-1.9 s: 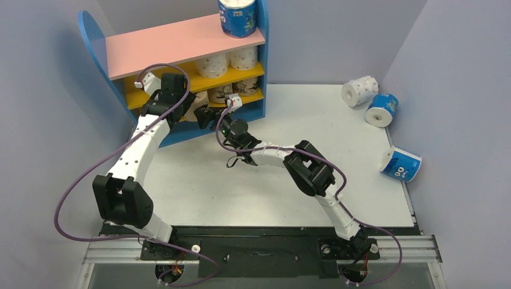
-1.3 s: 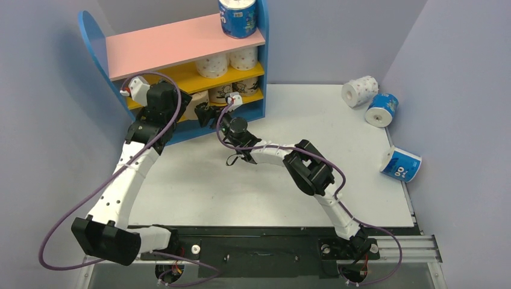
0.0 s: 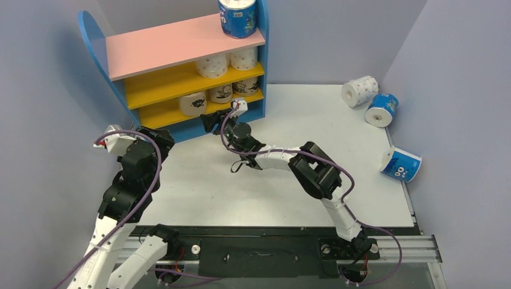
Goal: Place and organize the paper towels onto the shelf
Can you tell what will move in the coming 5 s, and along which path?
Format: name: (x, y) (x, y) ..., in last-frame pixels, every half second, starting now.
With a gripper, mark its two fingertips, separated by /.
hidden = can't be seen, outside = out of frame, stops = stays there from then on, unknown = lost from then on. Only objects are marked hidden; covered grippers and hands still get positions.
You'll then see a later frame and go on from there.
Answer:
robot's left gripper: (156, 145)/(167, 131) (155, 147)/(166, 133) (155, 149)/(167, 134) (156, 150)/(168, 136) (155, 151)/(167, 136) (155, 150)/(167, 136) (155, 151)/(167, 136) (154, 151)/(167, 137) (160, 153)/(178, 139) (182, 157)/(201, 146) (200, 168)/(219, 160)
robot's right gripper: (200, 115)/(208, 114) (199, 110)/(199, 110) (188, 110)/(188, 110) (184, 107)/(184, 107) (185, 102)/(185, 102) (186, 102)/(186, 102) (189, 111)/(189, 111) (213, 131)/(218, 130) (260, 155)/(271, 152) (300, 154)/(320, 160) (343, 137)/(356, 154)

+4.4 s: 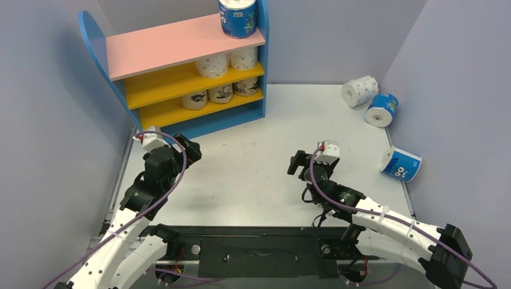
white dotted paper roll: (359, 91) (359, 91) (359, 91) (359, 91) (359, 91) (359, 91) (355, 91) (343, 92) (330, 95) (323, 97) (333, 97)
robot's left gripper: (179, 156)/(198, 144) (198, 167)/(217, 158) (203, 170)/(222, 161) (206, 171)/(225, 162) (206, 174)/(226, 165) (208, 173)/(227, 164) (208, 172)/(228, 163) stops
robot's right gripper: (292, 157)/(312, 161) (340, 139)/(354, 155) (356, 94)/(363, 113) (354, 89)/(360, 106) (369, 70)/(374, 87) (366, 75)/(372, 91) (352, 82)/(358, 98) (337, 83)/(343, 98) (316, 89)/(321, 104) (295, 104)/(302, 119) (336, 79)/(345, 95)

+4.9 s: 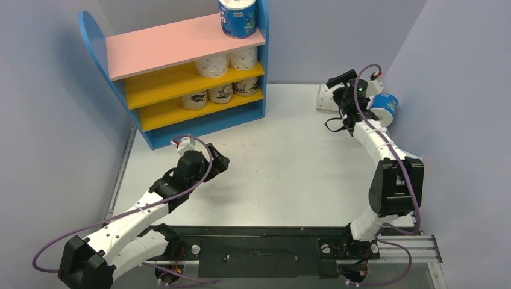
white dotted paper roll: (333, 97) (332, 97) (332, 97) (330, 98) (328, 99) (327, 99) (327, 98) (326, 98) (319, 108) (308, 126) (296, 145)
robot's left gripper: (211, 170)/(229, 160) (210, 172)/(228, 162) (210, 174)/(229, 164) (211, 172)/(229, 163) (212, 174)/(230, 164) (212, 174)/(230, 164) (212, 170)/(229, 162) (212, 169)/(229, 161) (212, 169)/(228, 160) (207, 172)/(222, 163) (201, 175)/(215, 165)
robot's right gripper: (330, 79)/(339, 95) (345, 85)/(354, 100) (340, 81)/(348, 96) (323, 94)/(332, 108) (332, 96)/(340, 111) (334, 93)/(341, 107) (332, 91)/(337, 104) (331, 91)/(334, 98) (331, 97)/(332, 102) (322, 92)/(325, 95) (295, 141)/(301, 141)

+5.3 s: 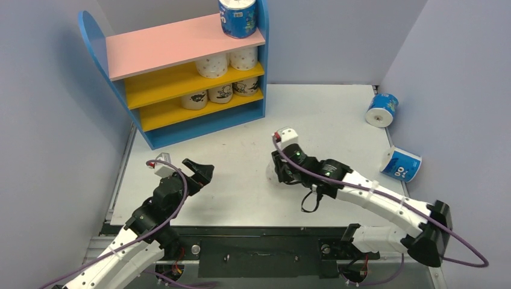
white dotted paper roll: (281, 172) (277, 178) (275, 181) (275, 181) (275, 181) (275, 181) (275, 181) (272, 175) (263, 154) (242, 119) (221, 105)
robot's left gripper: (198, 177)/(213, 166) (199, 179)/(214, 168) (198, 182)/(214, 170) (198, 181)/(212, 170) (198, 184)/(214, 173) (198, 184)/(214, 173) (198, 184)/(214, 173) (196, 184)/(213, 173) (191, 176)/(208, 165) (185, 159)/(204, 149) (175, 141)/(197, 132)
robot's right gripper: (276, 170)/(281, 167) (263, 182)/(274, 175) (267, 163)/(289, 158) (278, 162)/(295, 166) (277, 170)/(292, 174) (277, 174)/(289, 176) (279, 175)/(286, 176) (278, 171)/(284, 172) (272, 147)/(278, 148) (251, 115)/(257, 116) (228, 97)/(234, 98)

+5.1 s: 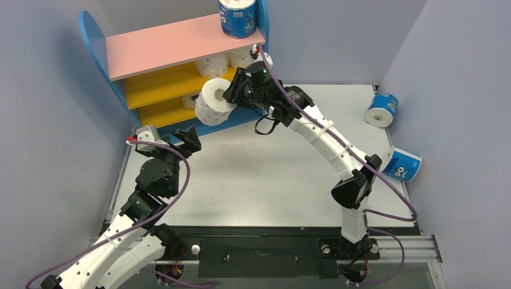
white dotted paper roll: (215, 101) (202, 91) (193, 88) (192, 83) (192, 82) (191, 83) (192, 83) (193, 84) (201, 85) (190, 91) (189, 90)
robot's left gripper: (170, 134)/(193, 126) (164, 114)/(188, 109) (165, 103)/(190, 102) (169, 97)/(194, 97) (172, 95)/(196, 94) (173, 97)/(196, 95) (173, 100)/(195, 96) (174, 100)/(196, 97) (181, 102)/(203, 100) (188, 106)/(210, 104) (184, 105)/(207, 103)
robot's right gripper: (223, 95)/(229, 97) (210, 86)/(216, 89) (203, 82)/(208, 85) (201, 78)/(206, 81) (202, 74)/(206, 77) (200, 74)/(205, 77) (198, 75)/(202, 78) (199, 76)/(204, 79) (207, 81)/(212, 83) (197, 88)/(202, 90) (200, 85)/(205, 87)

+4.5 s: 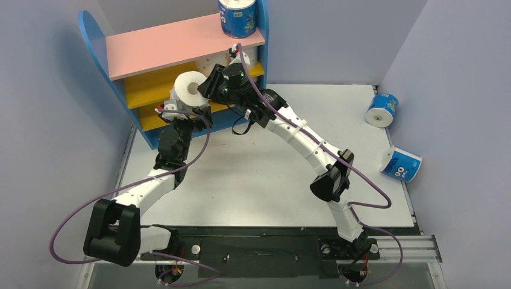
white dotted paper roll: (189, 92) (189, 90) (201, 90) (241, 110) (261, 156) (263, 160) stops
robot's left gripper: (188, 107)/(210, 105) (183, 104)/(206, 102) (177, 104)/(201, 103) (156, 122)/(179, 113) (138, 132)/(161, 117) (127, 124)/(150, 106) (109, 106)/(133, 85) (109, 114)/(129, 95) (116, 110)/(133, 93) (117, 104)/(133, 89) (120, 102)/(135, 88)
robot's right gripper: (198, 88)/(203, 90) (200, 84)/(205, 86) (204, 83)/(209, 85) (255, 101)/(260, 103) (268, 154)/(273, 154) (263, 153)/(275, 152) (275, 117)/(289, 119) (275, 76)/(289, 79) (265, 62)/(279, 63) (258, 56)/(268, 56) (262, 55)/(263, 55)

